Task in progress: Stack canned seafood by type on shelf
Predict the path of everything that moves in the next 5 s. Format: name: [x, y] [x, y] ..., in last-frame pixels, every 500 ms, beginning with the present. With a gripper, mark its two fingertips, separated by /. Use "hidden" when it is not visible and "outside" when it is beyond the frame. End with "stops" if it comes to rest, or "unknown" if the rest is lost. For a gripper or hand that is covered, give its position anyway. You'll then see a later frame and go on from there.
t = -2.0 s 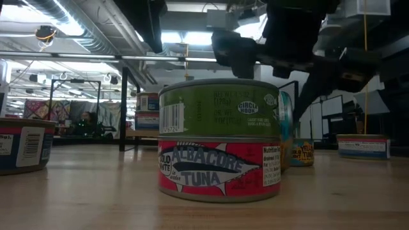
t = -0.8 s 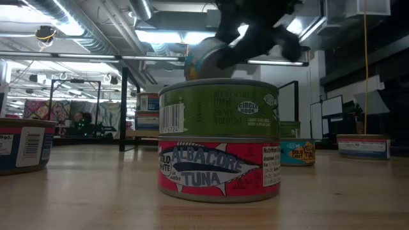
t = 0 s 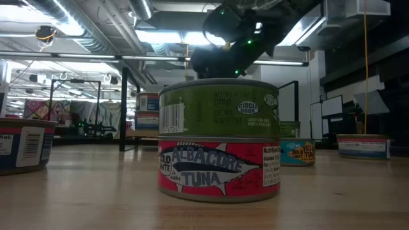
robot's left gripper: outside outside outside outside outside outside outside [97, 5]/outside [41, 55]/[5, 20] [18, 97]/[2, 92] [2, 123]/outside
robot's right gripper: [194, 104]/[191, 96] [195, 108]/[191, 99] [195, 107]/[192, 98] [195, 107]/[193, 99] [196, 110]/[193, 96] [194, 112]/[187, 100] [195, 114]/[189, 101] [194, 113]/[186, 100] [188, 104]/[174, 87] [187, 100]/[171, 83] [187, 100]/[171, 83]

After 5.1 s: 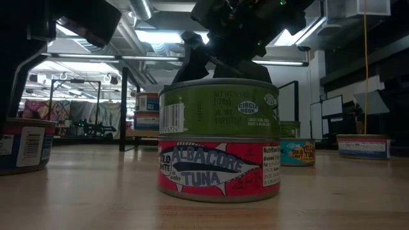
blue and pink seafood can: [6, 146] [16, 146] [33, 145] [72, 144] [99, 141] [119, 125] [131, 122] [135, 123] stops
robot's left gripper: outside outside [32, 132]/[32, 133] [74, 127]/[74, 127] [104, 116]/[104, 116] [128, 84]/[128, 84] [142, 85]/[142, 85] [145, 85]/[145, 85] [148, 89]/[148, 89] [151, 86]/[151, 86] [151, 86]/[151, 86]
robot's right gripper: [187, 100]/[171, 83] [187, 100]/[171, 83] [187, 100]/[171, 83] [189, 99]/[170, 83] [190, 98]/[170, 82] [191, 98]/[170, 82] [194, 94]/[169, 78] [194, 94]/[169, 78] [194, 94]/[169, 78] [195, 92]/[170, 78] [197, 92]/[176, 86]

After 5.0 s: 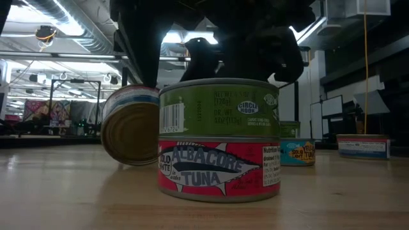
blue and pink seafood can: [138, 125] [139, 125] [141, 125] [139, 126] [122, 130] [113, 129] [110, 129] [110, 130] [120, 121] [153, 82] [169, 65]
robot's left gripper: [151, 86]/[151, 86] [154, 85]/[154, 85] [156, 85]/[156, 85] [148, 88]/[148, 88] [140, 92]/[141, 91] [122, 88]/[124, 73] [114, 96]/[112, 85] [109, 117]/[109, 112] [119, 112]/[118, 109] [160, 67]/[161, 64] [167, 59]/[167, 65]
robot's right gripper: [197, 92]/[176, 86] [195, 94]/[177, 87] [201, 104]/[185, 96] [213, 116]/[199, 103] [216, 118]/[202, 105] [217, 119]/[203, 105] [221, 122]/[206, 108] [232, 127]/[216, 112] [247, 111]/[229, 98] [267, 67]/[249, 61] [275, 45]/[258, 43]

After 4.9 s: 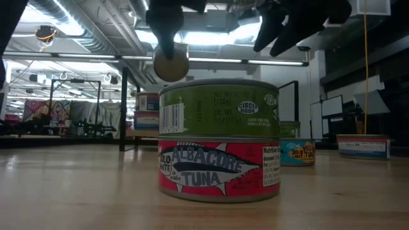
blue and pink seafood can: [171, 62] [160, 77] [157, 83] [156, 83] stops
robot's left gripper: [169, 55]/[169, 61] [158, 72]/[156, 80] [158, 78]/[156, 87] [157, 79]/[154, 90] [155, 81]/[151, 91] [159, 73]/[157, 82] [183, 65]/[184, 68] [237, 57]/[243, 48] [247, 68]/[254, 61] stops
robot's right gripper: [274, 46]/[257, 43] [277, 47]/[260, 45] [277, 47]/[260, 45] [277, 47]/[260, 45] [277, 47]/[260, 45] [280, 45]/[261, 45] [302, 58]/[275, 61] [324, 91]/[297, 92] [311, 120]/[290, 109] [310, 123]/[290, 112] [314, 124]/[299, 118]

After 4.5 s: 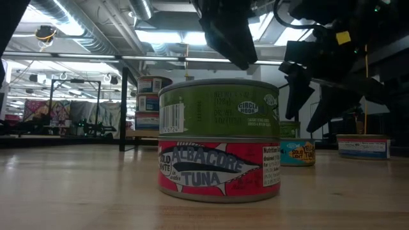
green tuna can: [280, 132] [281, 132] [281, 132] [284, 132] [286, 132] [277, 119] hidden hidden hidden hidden hidden
robot's left gripper: [247, 68]/[254, 61] [247, 68]/[254, 61] [247, 68]/[254, 60] [222, 42]/[224, 31] [180, 23]/[182, 11] [179, 17]/[180, 4] stops
robot's right gripper: [310, 123]/[290, 112] [314, 124]/[299, 118] [310, 122]/[301, 118] [305, 120]/[304, 119] [301, 118]/[301, 118] [288, 106]/[288, 106] [267, 97]/[267, 97] [246, 93]/[246, 93] [237, 110]/[237, 110] [234, 108]/[233, 107] [235, 107]/[233, 103]

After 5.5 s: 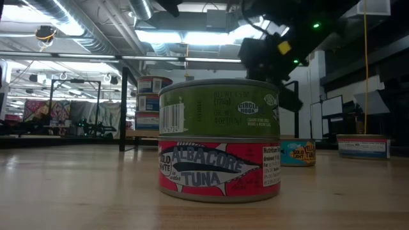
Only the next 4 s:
robot's left gripper: [178, 17]/[180, 4] [188, 18]/[192, 4] [209, 72]/[211, 72] [216, 119]/[212, 125] [231, 128]/[226, 133] [242, 134]/[239, 139] [240, 141]/[238, 145] [234, 143]/[234, 143] [233, 143]/[233, 143]
robot's right gripper: [244, 100]/[241, 93] [287, 121]/[279, 114] [307, 117]/[298, 112] [328, 113]/[319, 110] [342, 112]/[330, 108] [349, 111]/[336, 106] stops

